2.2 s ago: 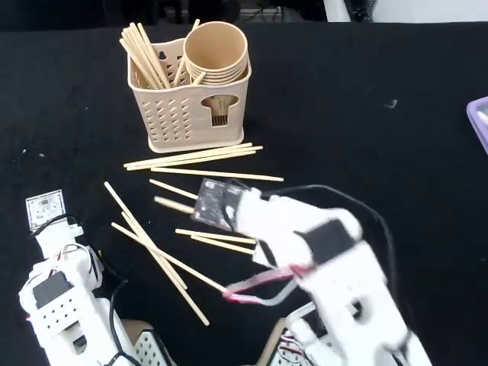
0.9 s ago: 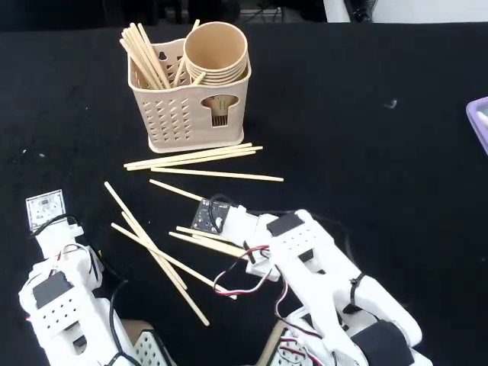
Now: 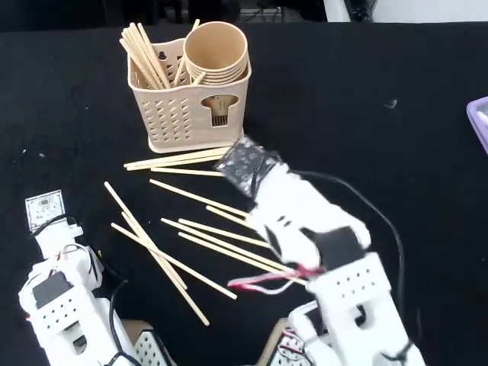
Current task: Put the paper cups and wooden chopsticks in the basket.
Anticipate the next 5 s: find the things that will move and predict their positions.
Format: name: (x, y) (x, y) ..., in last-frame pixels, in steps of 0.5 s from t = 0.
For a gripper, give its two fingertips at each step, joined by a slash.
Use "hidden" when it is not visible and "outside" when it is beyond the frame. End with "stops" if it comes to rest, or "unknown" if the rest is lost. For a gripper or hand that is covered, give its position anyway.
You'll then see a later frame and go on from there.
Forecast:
wooden chopstick: (146, 235) (146, 235) (146, 235) (146, 235) (142, 236) (136, 239) (124, 224) (119, 218) (123, 219) (122, 213) (121, 210)
wooden chopstick: (165, 268) (165, 268) (165, 268) (165, 268) (159, 271) (147, 277) (138, 261) (134, 254) (134, 259) (130, 258) (130, 253)
wooden chopstick: (174, 260) (174, 260) (174, 260) (174, 260) (170, 263) (162, 268) (159, 263) (159, 261) (155, 267) (147, 267) (150, 261)
left gripper: (88, 263)/(100, 255) (90, 238)/(122, 230) (111, 245)/(148, 225) (114, 245)/(149, 217) (117, 236)/(144, 215) (121, 230)/(137, 221) (106, 214)/(127, 199) (99, 214)/(126, 192) (109, 217)/(130, 203) (115, 214)/(128, 208) (109, 224)/(132, 211)
right gripper: (267, 230)/(282, 213) (316, 242)/(335, 233) (314, 255)/(334, 249) stops

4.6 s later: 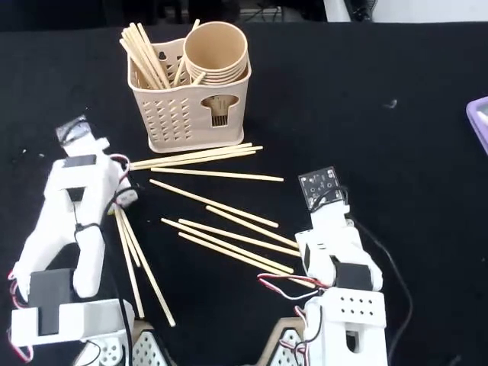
wooden chopstick: (119, 210) (121, 210) (120, 213) (119, 219) (127, 217) (119, 202) (96, 160) (80, 162) (97, 184) (120, 205) (120, 205)
wooden chopstick: (127, 255) (131, 252) (134, 255) (135, 261) (136, 267) (128, 247) (107, 202) (99, 183) (93, 148) (87, 80) (104, 24)
wooden chopstick: (146, 263) (151, 261) (154, 262) (152, 266) (140, 273) (135, 257) (116, 213) (108, 194) (103, 160) (97, 91) (112, 36)
left gripper: (111, 212)/(124, 206) (109, 227)/(134, 212) (110, 236)/(139, 220) (114, 241)/(140, 228) (120, 238)/(133, 234) (112, 224)/(126, 220) (95, 190)/(107, 185) (91, 174)/(103, 168) (82, 131)/(97, 124) (70, 60)/(87, 57) (82, 6)/(99, 3)

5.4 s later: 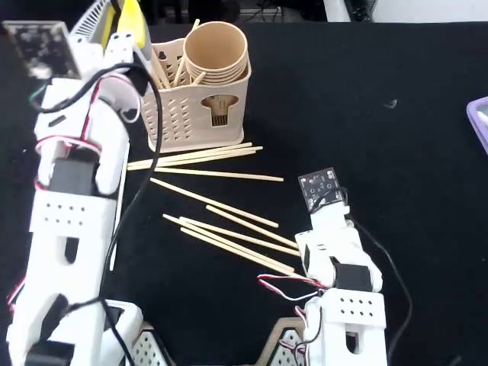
wooden chopstick: (120, 205) hidden (120, 205) (120, 205) (119, 205) (117, 204) (65, 197) (122, 223) (179, 249) (200, 259) (199, 260)
wooden chopstick: (136, 19) (146, 38) (144, 60) (149, 75) stops
wooden chopstick: (140, 30) (149, 50) (144, 72) (146, 79) stops
left gripper: (114, 0)/(130, 0) (130, 2)/(143, 2) (115, 16)/(133, 14) (97, 77)/(122, 73) (81, 174)/(118, 166) (95, 220)/(133, 211) (64, 204)/(79, 201) (115, 227)/(127, 232) (165, 249)/(174, 262) (166, 260)/(175, 271) (133, 263)/(145, 265)
right gripper: (314, 258)/(334, 252) (314, 258)/(334, 252) (314, 258)/(334, 252) (314, 258)/(334, 252) (313, 259)/(333, 252) (313, 259)/(333, 252) (313, 259)/(333, 252) (313, 259)/(333, 252) (313, 259)/(333, 252) (296, 262)/(314, 251) (266, 268)/(282, 249)

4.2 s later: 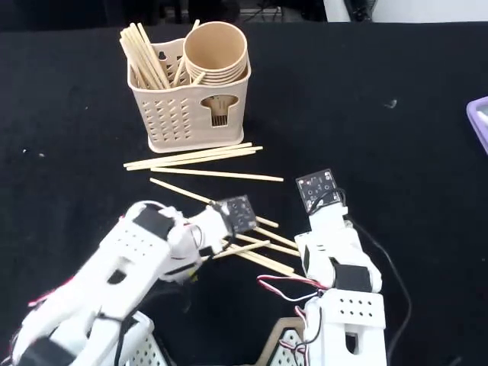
wooden chopstick: (201, 259) (200, 260) (199, 260) (197, 260) (197, 258) (197, 255) (213, 244) (228, 253) (234, 254) (234, 252) (231, 242)
wooden chopstick: (229, 242) (229, 242) (229, 242) (229, 242) hidden hidden (230, 249) (235, 254) (237, 260) (237, 262) (234, 250)
left gripper: (185, 258)/(193, 274) (152, 261)/(163, 269) (119, 264)/(134, 263) (93, 267)/(110, 259) (94, 268)/(111, 260) stops
right gripper: (313, 259)/(333, 252) (284, 264)/(301, 250) (255, 270)/(269, 249) (231, 273)/(243, 246) (229, 268)/(242, 241) (228, 263)/(241, 236) (237, 259)/(242, 246) (252, 266)/(257, 253) (254, 272)/(261, 254) (252, 272)/(259, 255) (249, 258)/(255, 246)

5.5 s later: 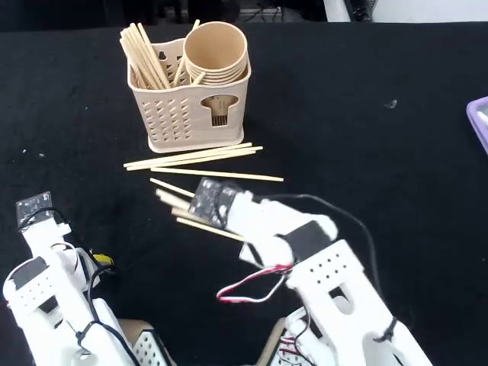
wooden chopstick: (226, 225) (191, 178) (122, 130) (121, 58) (138, 46) (152, 54) (159, 69) stops
wooden chopstick: (230, 229) (195, 184) (128, 136) (125, 65) (141, 53) (152, 60) (154, 73) stops
wooden chopstick: (244, 233) hidden (244, 202) stops
wooden chopstick: hidden hidden hidden (271, 234) (271, 234) (271, 234) (271, 234) (271, 234) (264, 247) (258, 251) (255, 250)
right gripper: (246, 239)/(250, 230) (215, 203)/(221, 194) (155, 161)/(162, 153) (120, 65)/(130, 54) (131, 44)/(142, 38) (145, 43)/(162, 39) (174, 110)/(198, 98) (213, 218)/(233, 193) (221, 242)/(231, 225) (216, 238)/(223, 227) (211, 243)/(223, 223)

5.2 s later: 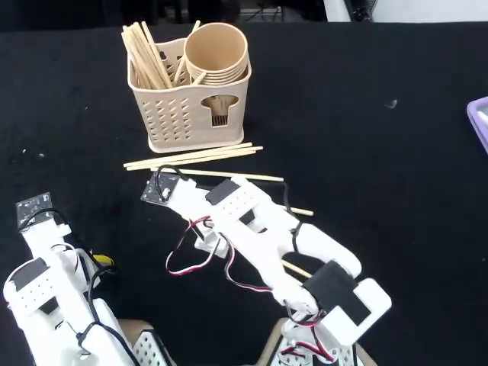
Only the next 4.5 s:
wooden chopstick: (246, 247) (245, 251) (248, 249) (250, 245) (253, 240) (252, 240) (236, 231) (192, 157) (141, 67) (140, 37)
wooden chopstick: (255, 249) (247, 249) (250, 246) (251, 250) (251, 255) (252, 251) (238, 234) (195, 160) (144, 71) (143, 41)
right gripper: (210, 246)/(223, 222) (213, 243)/(220, 232) (214, 239)/(220, 230) (216, 243)/(223, 232) (218, 246)/(225, 234) (216, 242)/(222, 232) (206, 227)/(212, 217) (167, 146)/(176, 139) (121, 50)/(132, 44) (115, 6)/(128, 5)

